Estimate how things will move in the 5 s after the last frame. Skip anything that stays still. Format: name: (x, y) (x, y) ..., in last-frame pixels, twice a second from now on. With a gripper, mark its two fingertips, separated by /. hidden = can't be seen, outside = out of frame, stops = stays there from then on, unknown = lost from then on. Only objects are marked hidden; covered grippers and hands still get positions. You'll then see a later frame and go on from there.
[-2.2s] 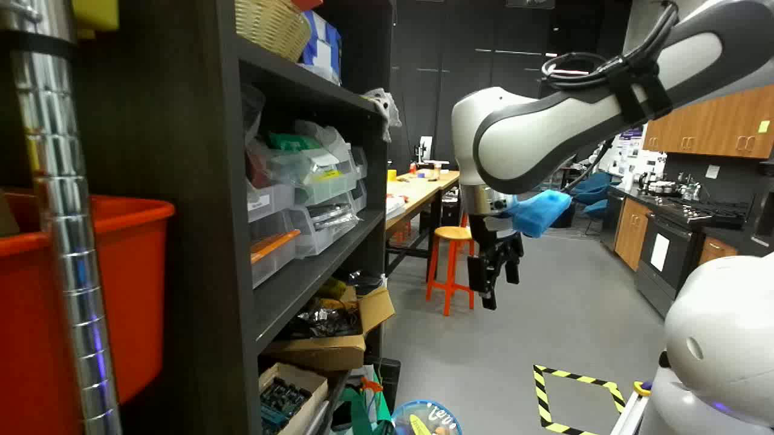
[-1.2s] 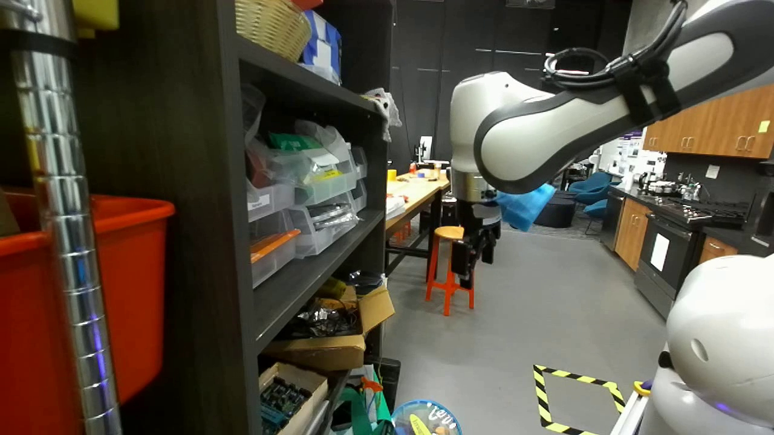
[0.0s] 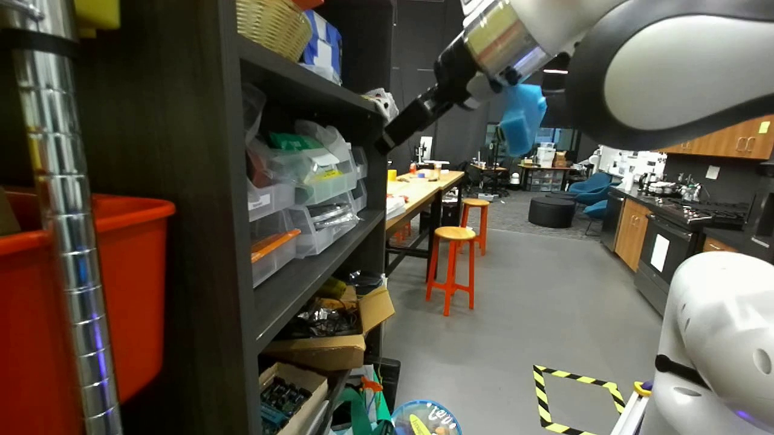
gripper: (405, 129)/(378, 149) (405, 85)/(372, 103) (403, 34)/(364, 38) outside outside outside outside outside outside outside (344, 6)/outside

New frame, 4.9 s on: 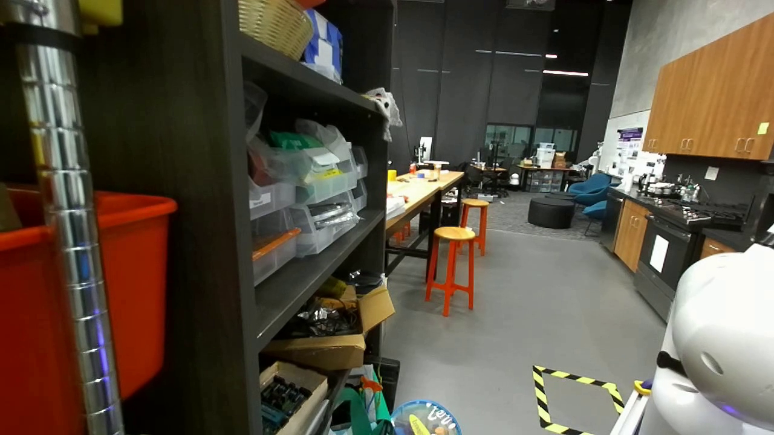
red block: (306, 2) (306, 2) (306, 2) (306, 2) (306, 2) (306, 2) hidden hidden hidden (333, 8) (336, 25)
gripper: (346, 2)/outside (340, 9)/outside (331, 0)/outside (323, 1)/outside (320, 7)/outside (311, 5)/outside outside outside outside (344, 13)/(325, 2) (347, 34)/(329, 27)

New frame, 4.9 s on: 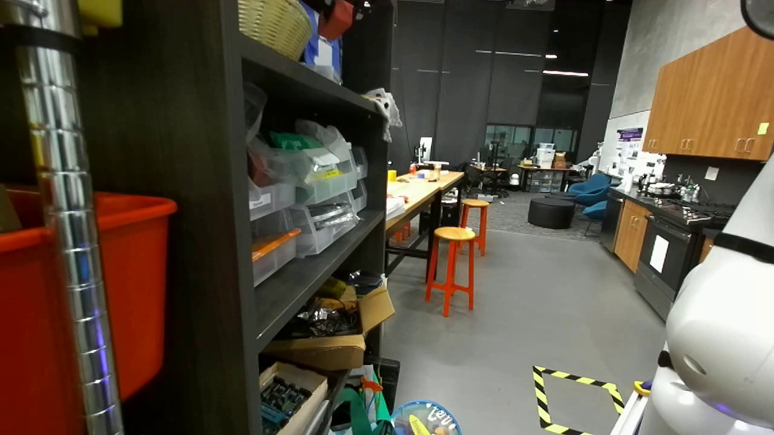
red block: (336, 19) (335, 40) (332, 49) (328, 55) stops
gripper: (346, 29)/(328, 20) (347, 50)/(329, 45) (341, 60)/(324, 56) (339, 60)/(316, 55) (348, 53)/(307, 42) (345, 3)/outside outside outside outside (345, 15)/(312, 5) (343, 17)/(310, 7)

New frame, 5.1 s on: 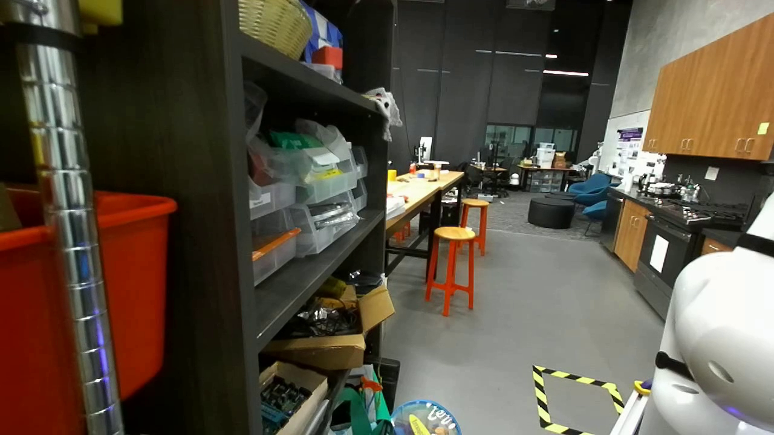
gripper: (341, 17)/(308, 7) (320, 13)/(292, 10) (314, 9)/(292, 11) (315, 13)/(295, 18) (311, 18)/(294, 24) (306, 15)/(290, 20) (298, 22)/(287, 27) (294, 25)/(287, 29) (292, 11)/(284, 15) outside outside

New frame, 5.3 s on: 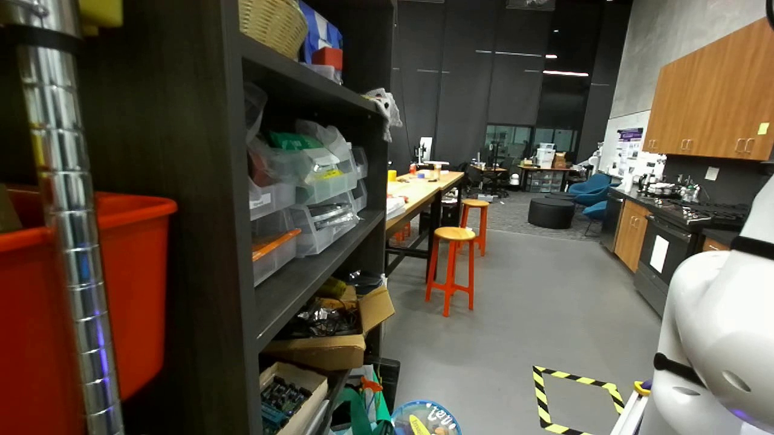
green arch block: hidden hidden hidden hidden hidden hidden (373, 7) (370, 17) (374, 23) (376, 44) (368, 51)
gripper: outside outside outside outside (393, 11)/(380, 10) (404, 16)/(391, 15) (402, 28)/(389, 27) (401, 38)/(388, 38) (406, 43)/(393, 43) (406, 60)/(394, 62) (399, 66)/(387, 68)

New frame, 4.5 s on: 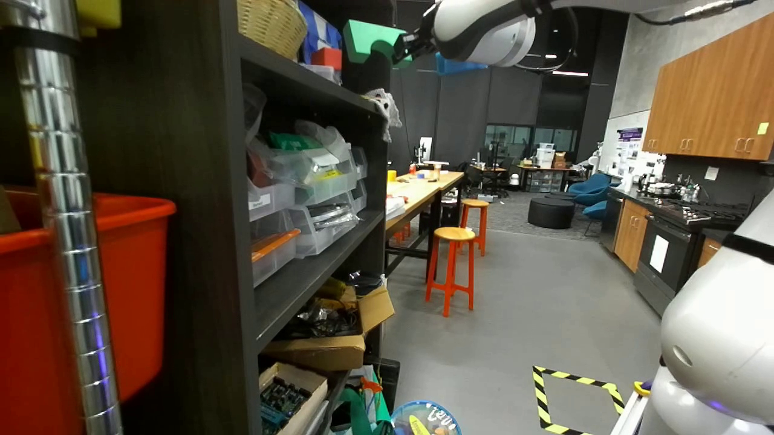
green arch block: (376, 43) (368, 51) (360, 58) (353, 64) (350, 67) (350, 68) (350, 68) (352, 76) stops
gripper: (407, 59)/(394, 61) (399, 66)/(388, 68) (389, 69)/(377, 72) (378, 76)/(367, 80) (377, 74)/(366, 79) (376, 74)/(365, 79) (375, 75)/(365, 80) (378, 80)/(362, 88) (381, 77)/(360, 88) (381, 74)/(360, 84) (386, 62)/(364, 72)

